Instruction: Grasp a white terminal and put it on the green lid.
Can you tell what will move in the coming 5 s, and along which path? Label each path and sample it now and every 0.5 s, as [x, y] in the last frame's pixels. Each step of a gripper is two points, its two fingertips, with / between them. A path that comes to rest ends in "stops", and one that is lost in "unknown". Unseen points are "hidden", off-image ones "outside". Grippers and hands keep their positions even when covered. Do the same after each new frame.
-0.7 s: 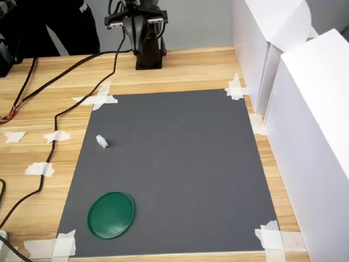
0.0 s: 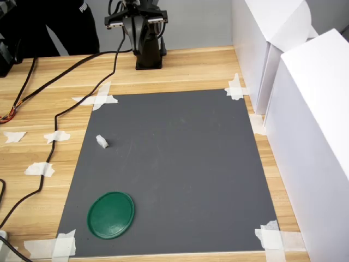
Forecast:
gripper: [138, 54]/[138, 54] [138, 58]/[138, 58] [134, 51]/[134, 51] [127, 56]/[119, 57] [121, 66]/[108, 68] [115, 72]/[88, 78] [114, 87]/[88, 100] [104, 98]/[83, 114] [108, 111]/[87, 128] [110, 122]/[91, 138] [110, 133]/[91, 148]

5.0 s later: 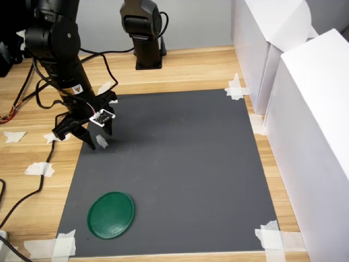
white terminal: [102, 141] [95, 140] [88, 139] [87, 151] [97, 182] [103, 200] hidden [106, 207] stops
gripper: [110, 133]/[91, 148] [109, 137]/[97, 149] [101, 141]/[97, 144] [82, 142]/[76, 145] [97, 180]/[91, 183] [112, 201]/[107, 205] [119, 198]/[97, 215] [118, 189]/[94, 204] [99, 132]/[99, 132] [101, 64]/[101, 64] [130, 63]/[130, 63]

